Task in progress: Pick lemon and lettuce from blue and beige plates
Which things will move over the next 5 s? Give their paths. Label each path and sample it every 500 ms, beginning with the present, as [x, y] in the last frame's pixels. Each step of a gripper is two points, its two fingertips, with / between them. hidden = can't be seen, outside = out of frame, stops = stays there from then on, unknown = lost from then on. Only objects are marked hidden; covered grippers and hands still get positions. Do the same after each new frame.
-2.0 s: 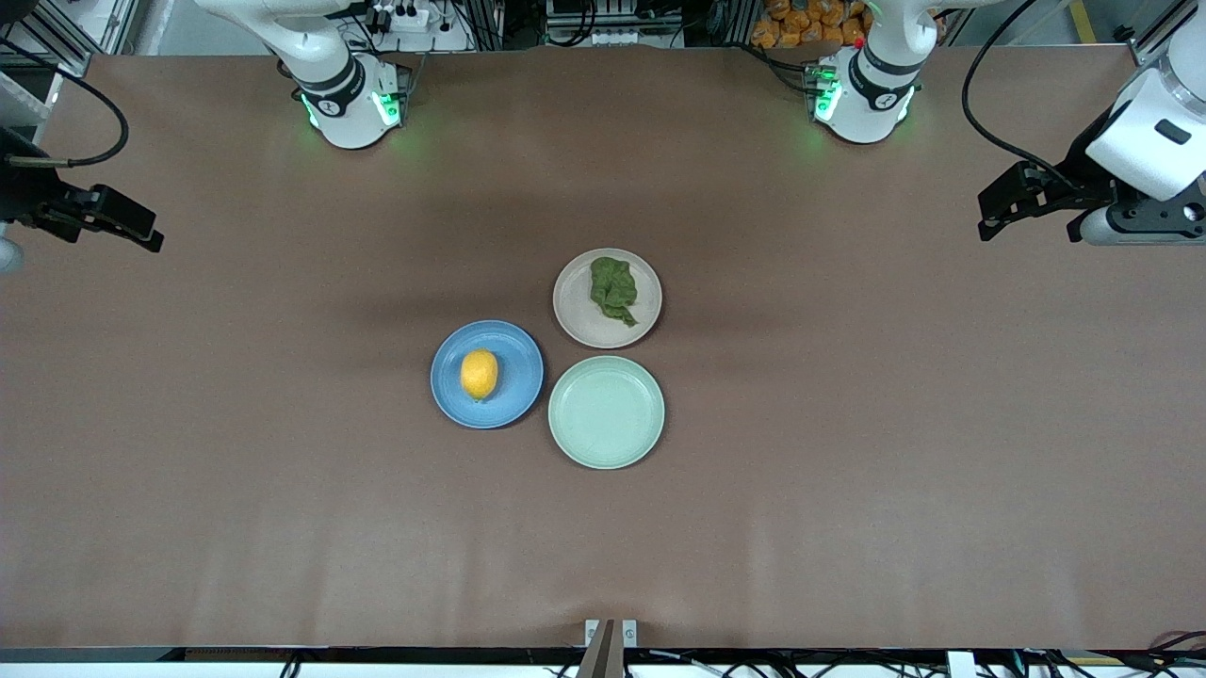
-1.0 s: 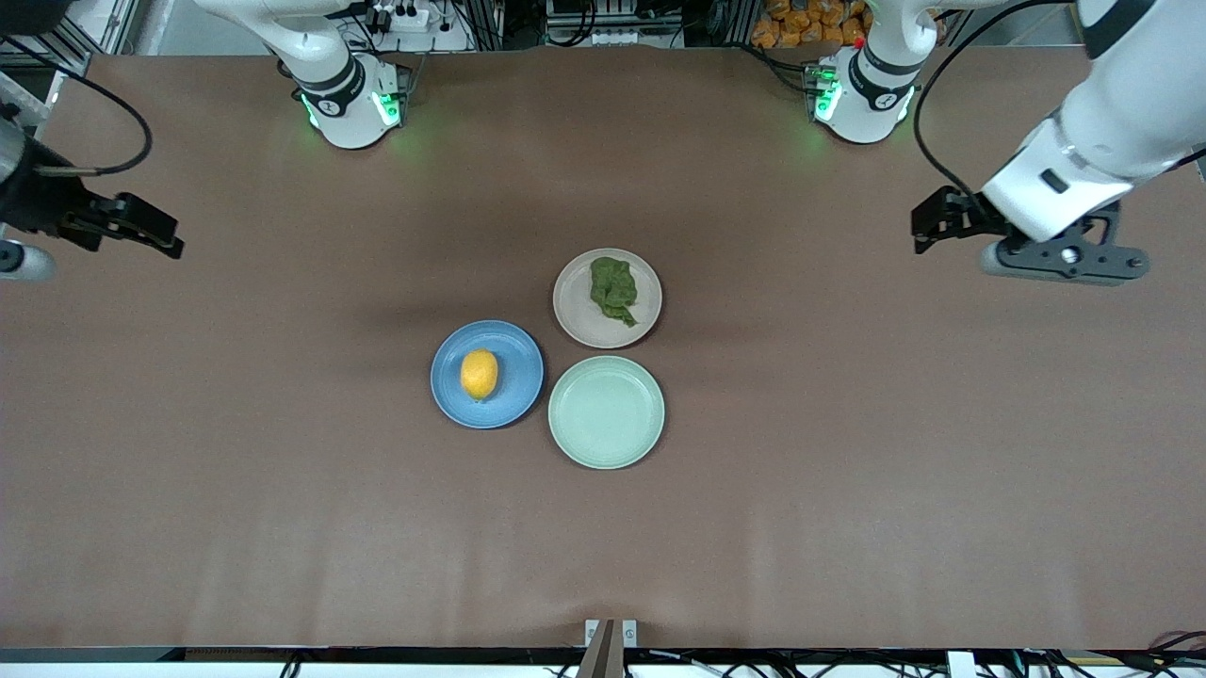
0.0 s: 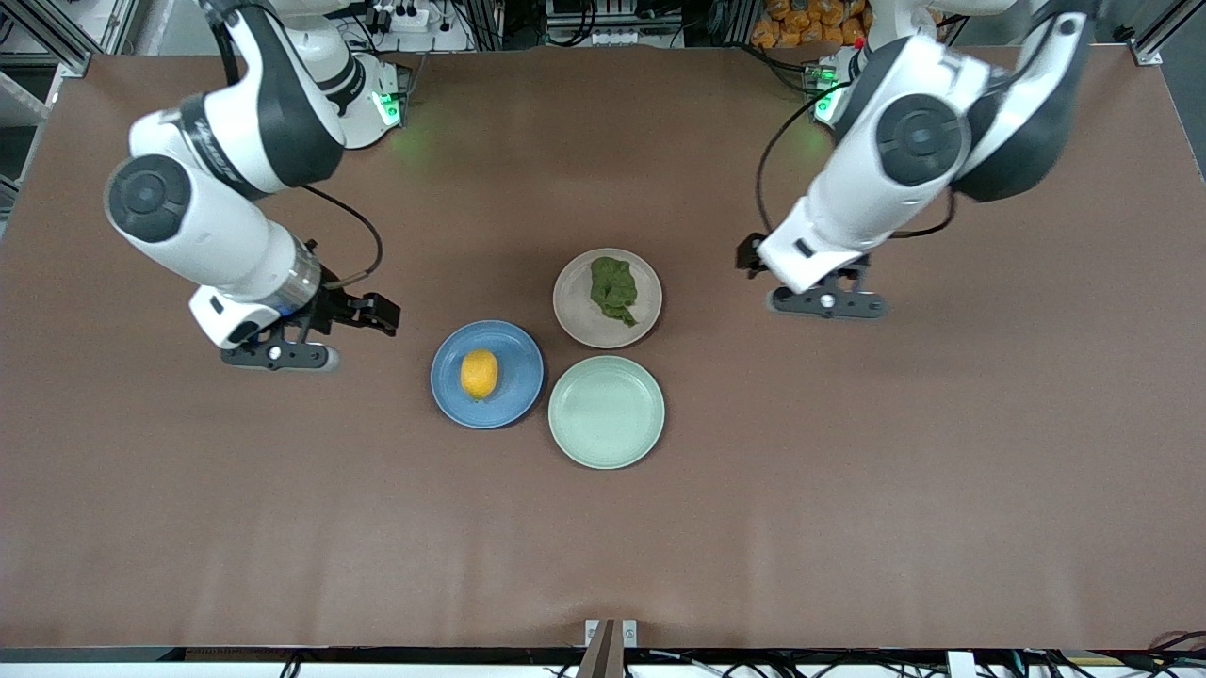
yellow lemon: [479, 373] [479, 373] [479, 373] [479, 373] [479, 373] [479, 373] [479, 373] [477, 373] [472, 373] [440, 369] [364, 369]
green lettuce leaf: [612, 288] [612, 288] [612, 288] [612, 288] [612, 288] [612, 288] [614, 290] [614, 294] [614, 298] [637, 322] hidden
robot's left gripper: [755, 274]/[819, 279] [666, 281]/[723, 273] [614, 289]/[663, 274] [596, 293]/[642, 278] [589, 287]/[634, 275] [587, 292]/[632, 280] [595, 295]/[628, 287] [605, 294]/[607, 293] [596, 300]/[599, 300] [629, 327]/[631, 326] [712, 384]/[715, 383]
robot's right gripper: [329, 327]/[389, 329] [390, 345]/[446, 347] [421, 358]/[475, 362] [439, 369]/[490, 375] [452, 374]/[501, 381] [461, 375]/[509, 381] [462, 374]/[510, 380] [471, 379]/[501, 382] [462, 379]/[492, 383] [429, 362]/[462, 366] [356, 368]/[390, 370]

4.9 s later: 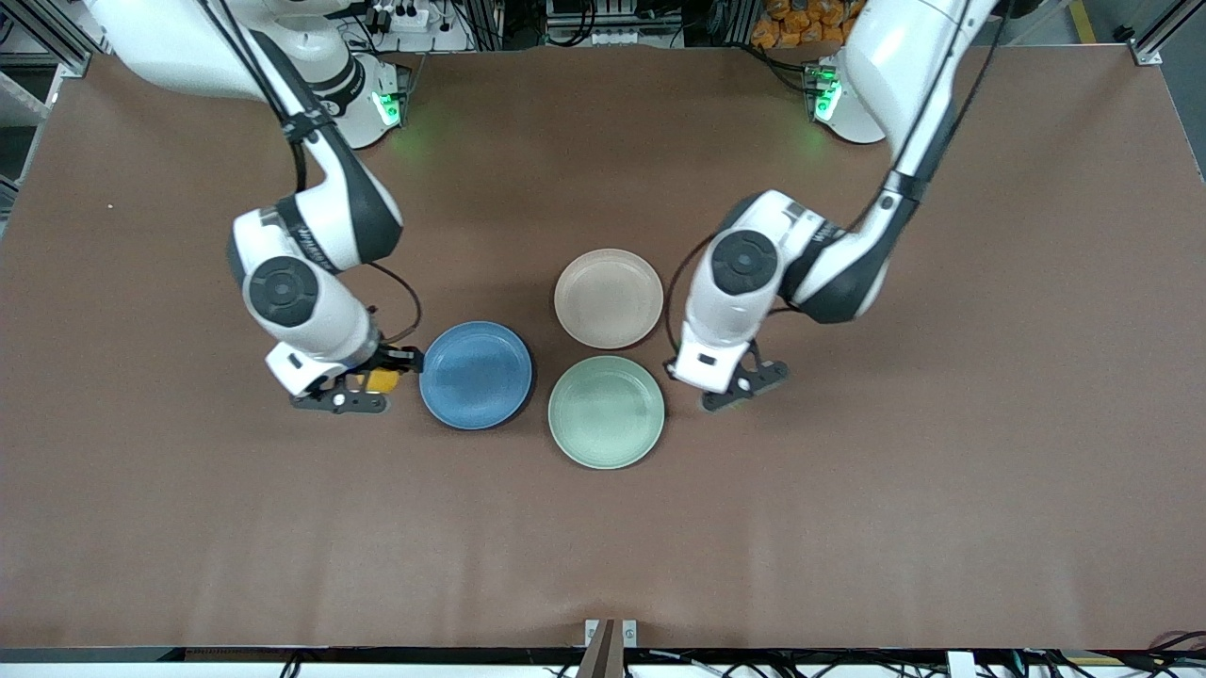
yellow lemon: [379, 369] [282, 365] [271, 364] [259, 362] [290, 362] [307, 368] stops
green lettuce leaf: hidden [803, 408] [806, 430] [810, 452] stops
robot's left gripper: [695, 374]/[697, 373] [803, 420]/[805, 420] [841, 433]/[843, 433] [825, 440]/[858, 439] [810, 424]/[862, 423] [843, 382]/[896, 379] [841, 349]/[894, 346] [848, 355]/[904, 353] [866, 345]/[928, 344] [894, 322]/[964, 327] [930, 248]/[1009, 254]
robot's right gripper: [369, 367]/[403, 369] [275, 363]/[311, 360] [232, 351]/[267, 345] [253, 363]/[287, 358] [284, 364]/[315, 360] [301, 371]/[330, 366] [307, 377]/[336, 373] [294, 379]/[338, 374] [261, 372]/[311, 366] [213, 352]/[267, 349] [188, 329]/[247, 332]

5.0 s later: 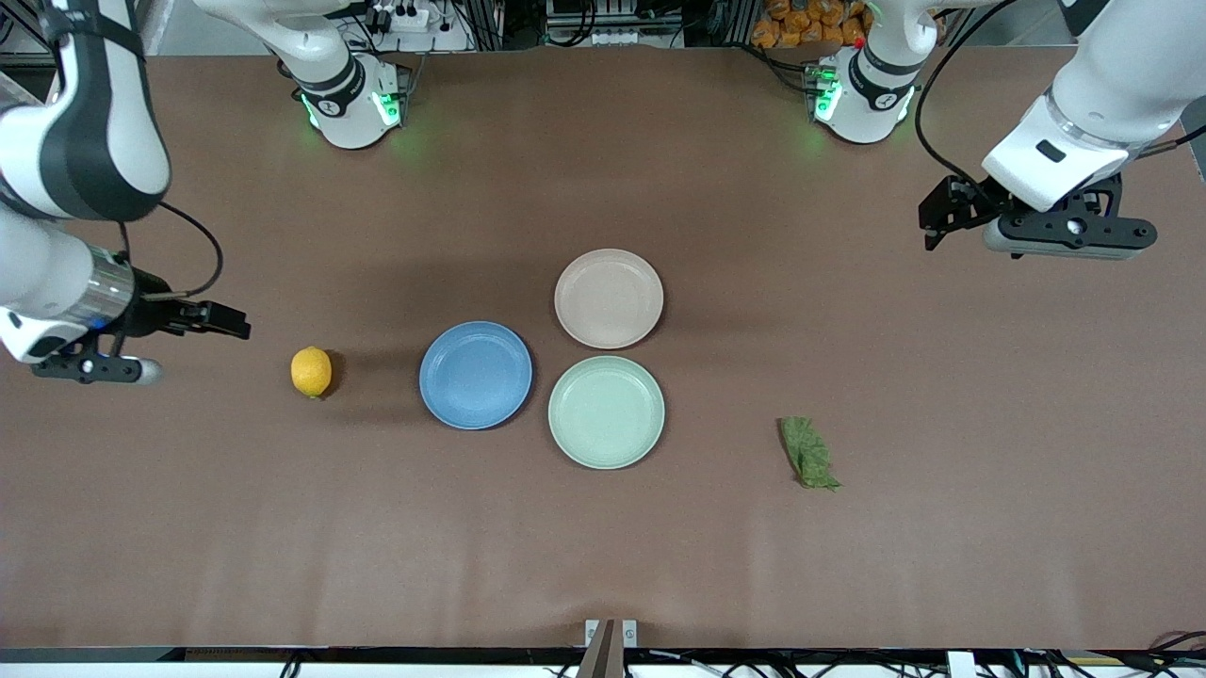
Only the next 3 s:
robot's right gripper: [186, 328]/[245, 331] [133, 303]/[199, 305] [110, 286]/[180, 288] [93, 263]/[165, 265] [100, 255]/[173, 256] [106, 263]/[182, 264] [109, 260]/[184, 261]

